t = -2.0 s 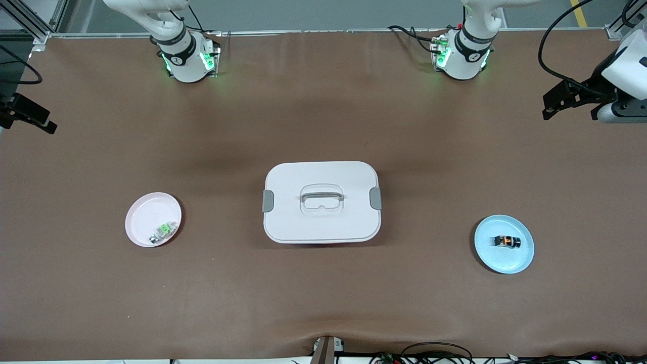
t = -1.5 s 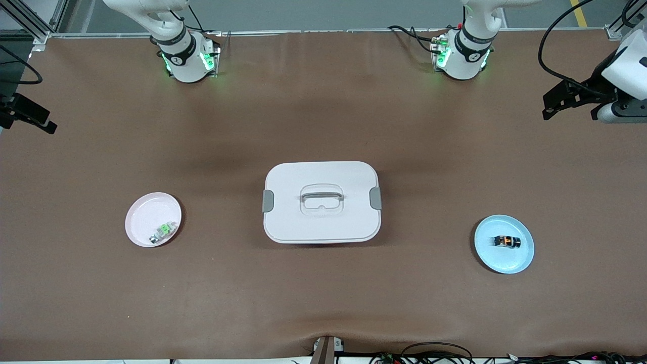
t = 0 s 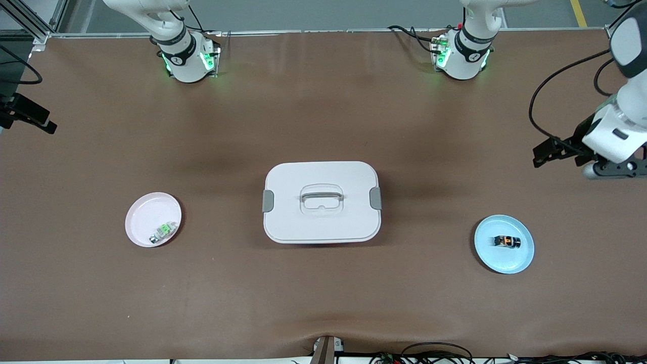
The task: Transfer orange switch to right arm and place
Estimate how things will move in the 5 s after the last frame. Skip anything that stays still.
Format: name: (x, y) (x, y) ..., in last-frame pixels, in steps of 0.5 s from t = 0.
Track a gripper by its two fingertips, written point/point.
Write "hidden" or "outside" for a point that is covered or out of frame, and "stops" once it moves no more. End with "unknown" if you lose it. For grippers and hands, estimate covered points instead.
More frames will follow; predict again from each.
robot's left gripper: (535, 165)/(574, 164) (519, 189)/(554, 188) (514, 211)/(546, 211) (509, 228)/(539, 229) (501, 235)/(529, 237) (500, 239)/(526, 243) (502, 241)/(527, 244) (502, 242)/(527, 245) (499, 242)/(523, 245) stops

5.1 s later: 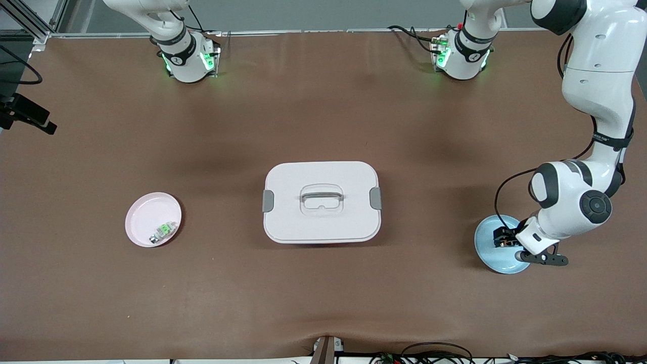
orange and black switch: (508, 242) (508, 242) (508, 242) (505, 236) (490, 216) (463, 195) (409, 172) (355, 153) (317, 156) (300, 158) (297, 156)
robot's left gripper: (497, 241)/(519, 244) (497, 241)/(519, 244) (497, 241)/(519, 244) (499, 235)/(521, 238) (491, 217)/(514, 218) (459, 195)/(478, 189) (404, 177)/(422, 162) (349, 155)/(366, 137) (311, 162)/(325, 141) (296, 164)/(310, 143) (292, 161)/(307, 140)
robot's right gripper: (12, 126)/(53, 130) (12, 126)/(52, 130) (11, 126)/(52, 130) (11, 126)/(52, 130) (11, 126)/(52, 131) (16, 131)/(56, 135) (29, 139)/(68, 144) (74, 146)/(103, 146) (113, 125)/(131, 124) (189, 102)/(209, 98) (238, 116)/(260, 114)

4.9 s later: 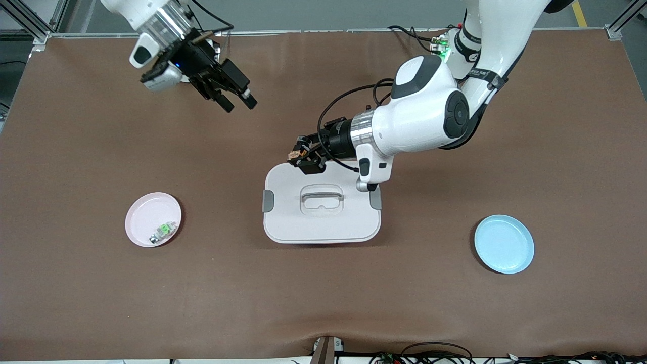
robot's right gripper: (233, 111)/(255, 108) (254, 129)/(278, 126) (266, 138)/(294, 135) (267, 147)/(295, 145) (273, 152)/(299, 151) (281, 149)/(307, 147) (287, 151)/(305, 150) stops

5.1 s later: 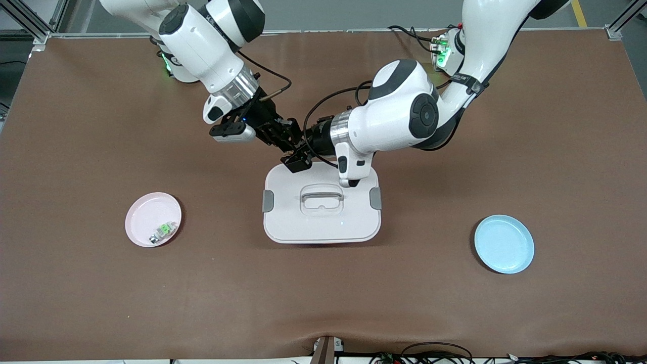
orange and black switch: (290, 153) (290, 153) (274, 162) (223, 178) (174, 191) (145, 200) (140, 209) (144, 215) (146, 215) stops
robot's left gripper: (283, 161)/(302, 135) (288, 166)/(307, 140) (321, 174)/(340, 149) (385, 189)/(406, 164) (454, 206)/(474, 178) (512, 217)/(536, 192) (551, 214)/(582, 196) (573, 207)/(608, 194) (584, 184)/(627, 176) (585, 164)/(631, 161) (569, 146)/(613, 143)
robot's right gripper: (291, 154)/(302, 154) (291, 155)/(303, 154) (271, 160)/(284, 155) (215, 180)/(227, 171) (165, 194)/(174, 183) (137, 206)/(143, 193) (132, 216)/(136, 205) (140, 222)/(144, 211) (141, 222)/(145, 211) stops

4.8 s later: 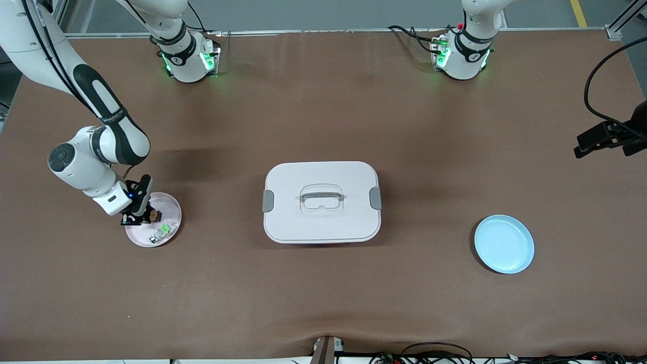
robot's left gripper: (578, 155)/(623, 153) (557, 135)/(602, 134) (553, 130)/(597, 128) (537, 129)/(581, 129) (541, 128)/(585, 130) (547, 129)/(590, 130) (546, 128)/(590, 129) (546, 128)/(590, 130) (548, 129)/(591, 129) stops
robot's right gripper: (147, 222)/(150, 211) (141, 227)/(148, 206) (116, 226)/(125, 198) (65, 224)/(81, 192) (47, 222)/(78, 193) (33, 202)/(75, 196) (28, 194)/(67, 189) (18, 162)/(58, 157) outside/(39, 133) (7, 141)/(55, 136) (5, 136)/(52, 133)

